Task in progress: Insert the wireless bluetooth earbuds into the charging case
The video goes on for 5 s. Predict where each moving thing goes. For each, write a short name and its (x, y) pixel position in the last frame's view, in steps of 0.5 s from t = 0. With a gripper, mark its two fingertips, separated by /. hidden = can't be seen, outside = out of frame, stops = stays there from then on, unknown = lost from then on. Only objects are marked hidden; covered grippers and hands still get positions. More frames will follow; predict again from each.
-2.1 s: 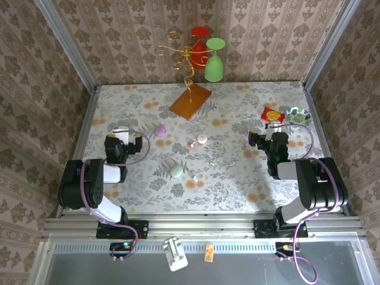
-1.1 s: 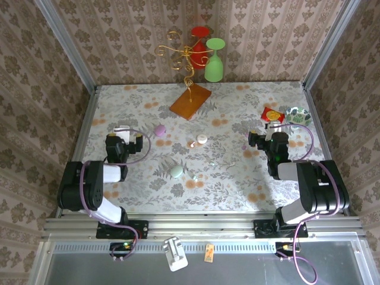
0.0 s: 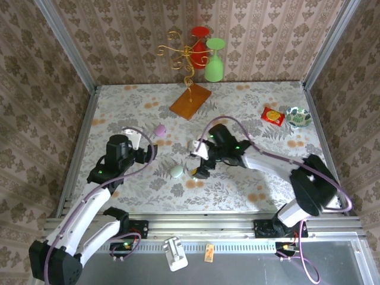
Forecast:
mint green charging case: (176, 172) (176, 172) (176, 172) (176, 172) (189, 151) (199, 141) (200, 141) (198, 144) stops
robot's left gripper: (131, 138)/(153, 144) (115, 149)/(138, 148) (116, 149)/(139, 148) (118, 149)/(140, 148) (145, 134)/(164, 145) (178, 133)/(189, 153) (193, 136)/(198, 155) (197, 138)/(200, 154) (199, 142)/(201, 155) (200, 144)/(201, 153) (200, 145)/(201, 153)
robot's right gripper: (192, 172)/(195, 151) (180, 179)/(177, 163) (181, 178)/(179, 168) (180, 176)/(179, 170) (194, 155)/(195, 148) (205, 146)/(207, 139) (205, 146)/(205, 139) (202, 151)/(203, 143) stops

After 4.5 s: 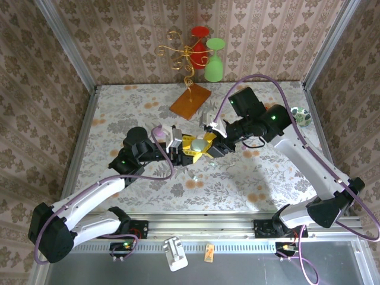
mint green charging case: (199, 145) (200, 145) (201, 146) (200, 146) (200, 145) (200, 140) (199, 135) (197, 134) stops
robot's left gripper: (200, 144)/(201, 153) (200, 145)/(201, 153) (200, 146)/(201, 154) (200, 147)/(201, 155) (200, 146)/(201, 154) (199, 139)/(200, 146) (199, 136)/(199, 144) (198, 136)/(198, 143) (197, 133)/(198, 144) (197, 132)/(197, 141) (197, 130)/(198, 143)
robot's right gripper: (203, 152)/(204, 144) (204, 152)/(205, 143) (206, 150)/(208, 136) (205, 143)/(209, 127) (206, 137)/(215, 118) (206, 135)/(214, 117) (205, 130)/(208, 122) (204, 129)/(205, 128) (202, 128)/(203, 127) stops

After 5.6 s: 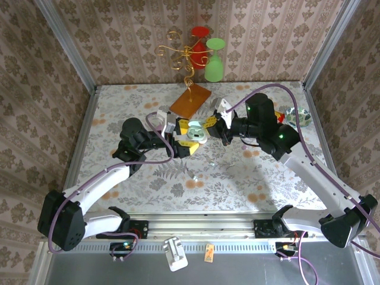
mint green charging case: (196, 131) (197, 131) (197, 131) (197, 131) (197, 131) (195, 130) (190, 128) (184, 124) (179, 121) stops
robot's left gripper: (197, 128)/(198, 144) (197, 128)/(198, 144) (198, 131)/(198, 142) (198, 132)/(198, 140) (198, 132)/(198, 140) (196, 131)/(197, 138) (190, 129)/(191, 136) (183, 123)/(185, 129) (178, 122)/(181, 129) stops
robot's right gripper: (203, 126)/(204, 125) (204, 126)/(204, 124) (204, 126)/(204, 125) (204, 126)/(204, 125) (202, 130)/(206, 121) (204, 130)/(213, 112) (220, 126)/(235, 121) (212, 145)/(225, 143) (205, 161)/(215, 159) (201, 161)/(212, 158) (196, 163)/(206, 160)

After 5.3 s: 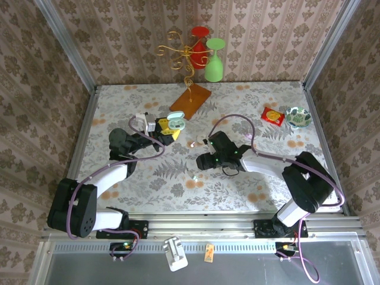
mint green charging case: (176, 121) (176, 122) (175, 122) (173, 120) (163, 115) (160, 113) (160, 113) (160, 113) (161, 114) (165, 116) (169, 117)
mint green earbud: hidden hidden hidden hidden hidden hidden hidden hidden hidden (214, 159) (211, 151)
robot's left gripper: (176, 123)/(179, 129) (176, 123)/(179, 129) (176, 124)/(178, 130) (174, 123)/(176, 129) (162, 117)/(166, 122) (160, 116)/(164, 121) (160, 116)/(164, 121) (160, 116)/(164, 121) (160, 116)/(164, 121) (165, 118)/(169, 123) (168, 119)/(172, 125)
robot's right gripper: (199, 162)/(211, 159) (198, 164)/(208, 159) (200, 169)/(210, 164) (205, 167)/(215, 162) (203, 166)/(209, 162) (206, 166)/(210, 163) (206, 167)/(209, 164) (205, 167)/(208, 164) (208, 165)/(210, 164) (212, 155)/(214, 155) (211, 146)/(212, 147)

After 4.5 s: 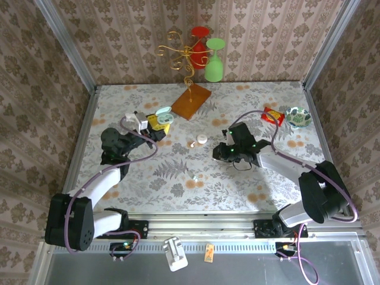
mint green charging case: (164, 116) (169, 117) (174, 119) (181, 122) (186, 122) (189, 123) (189, 122) (189, 122) (190, 121) (188, 119) (181, 114)
mint green earbud: (214, 159) (211, 151) (209, 145) (203, 133) (192, 123) (188, 126) (188, 126) (188, 126) (188, 125) (186, 124) (179, 119)
robot's left gripper: (165, 117)/(168, 123) (168, 119)/(172, 125) (173, 122)/(176, 128) (181, 125)/(185, 131) (186, 124)/(190, 130) (189, 124)/(192, 130) (190, 123)/(193, 130) (190, 124)/(193, 131) (191, 123)/(194, 129) (190, 122)/(193, 128) (180, 115)/(184, 122)
robot's right gripper: (213, 155)/(215, 155) (211, 147)/(212, 148) (210, 142)/(211, 144) (204, 127)/(204, 128) (192, 119)/(193, 120) (189, 122)/(190, 123) (187, 123)/(188, 124) (187, 123)/(190, 124) (187, 121)/(191, 123) (190, 121)/(196, 123) (208, 141)/(216, 142)

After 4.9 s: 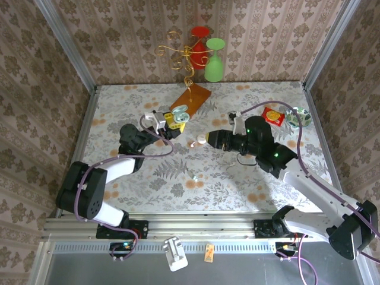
mint green charging case: (181, 114) (179, 113) (176, 112) (176, 113) (175, 113) (175, 114) (173, 114) stops
mint green earbud: (179, 119) (177, 118) (174, 118) (173, 118) (173, 118) (173, 119) (171, 118) stops
robot's left gripper: (181, 116)/(184, 122) (178, 114)/(182, 121) (175, 114)/(179, 120) (175, 114)/(179, 121) (175, 115)/(179, 121) (175, 116)/(179, 122) (174, 116)/(178, 123) (170, 115)/(175, 121) stops
robot's right gripper: (207, 136)/(214, 136) (198, 171)/(207, 171) (191, 176)/(197, 175) (192, 176)/(195, 176) (208, 175)/(211, 174) (218, 174)/(221, 173) (217, 171)/(225, 167) (215, 168)/(221, 165) (216, 173)/(221, 170) stops

